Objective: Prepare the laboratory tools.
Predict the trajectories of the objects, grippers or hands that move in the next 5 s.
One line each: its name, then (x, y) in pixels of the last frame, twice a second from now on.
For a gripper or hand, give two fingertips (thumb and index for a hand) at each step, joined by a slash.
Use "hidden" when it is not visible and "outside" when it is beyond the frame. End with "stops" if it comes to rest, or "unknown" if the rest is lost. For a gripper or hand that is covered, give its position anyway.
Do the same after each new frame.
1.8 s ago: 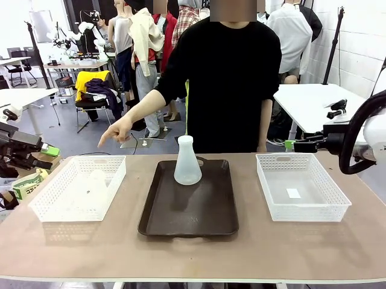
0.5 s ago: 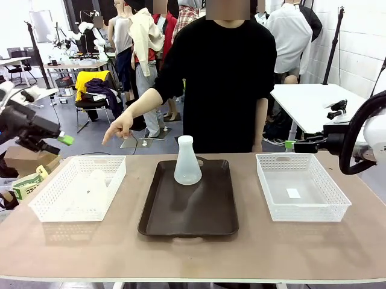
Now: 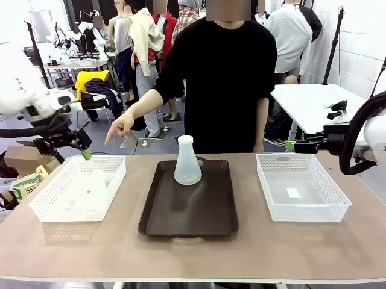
hand on the left: (119, 134)/(106, 144) (119, 135)/(106, 145) (118, 133)/(105, 142) (141, 141)/(131, 150) (163, 150)/(157, 158) (181, 157)/(178, 164) (184, 157)/(181, 165) stops
robot's left gripper: (88, 160)/(62, 163) (99, 165)/(73, 170) (108, 167)/(83, 173) (107, 173)/(83, 177) (108, 176)/(83, 180) (105, 178)/(88, 181) stops

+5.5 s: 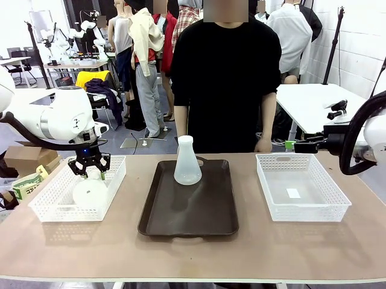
large translucent conical flask: (91, 189) (90, 187) (86, 172) (88, 169) (89, 168) (97, 154) (121, 155) (140, 162) (154, 169) (169, 176) (181, 183)
hand on the right: (255, 151)/(259, 158) (243, 119)/(237, 121) (213, 151)/(211, 166) (213, 153)/(212, 169) (215, 152)/(214, 169) (217, 150)/(215, 168) (218, 150)/(218, 167) (219, 149)/(219, 167) (219, 148)/(219, 166) (220, 148)/(218, 166) (224, 136)/(226, 153)
robot's left gripper: (103, 179)/(88, 182) (102, 175)/(87, 177) (95, 152)/(81, 154) (96, 146)/(82, 150) (96, 146)/(82, 150) (103, 133)/(91, 136) (126, 120)/(121, 122) (137, 131)/(134, 130) (141, 139)/(139, 136) (171, 157)/(172, 148) (183, 168)/(184, 157)

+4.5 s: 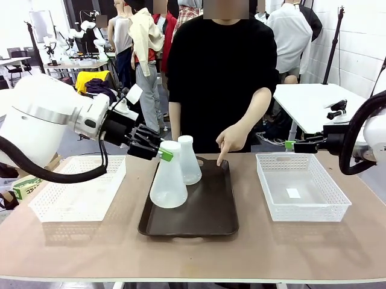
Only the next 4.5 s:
large translucent conical flask: (169, 176) (181, 183) (184, 187) (184, 190) stops
hand on the right: (220, 148)/(218, 166) (224, 136)/(226, 153) (242, 148)/(246, 157) (242, 151)/(243, 158) outside outside outside outside outside outside
robot's left gripper: (171, 157)/(172, 148) (183, 168)/(184, 157) (187, 170)/(187, 161) (187, 173)/(187, 162) (182, 176)/(182, 159) (172, 182)/(172, 168) stops

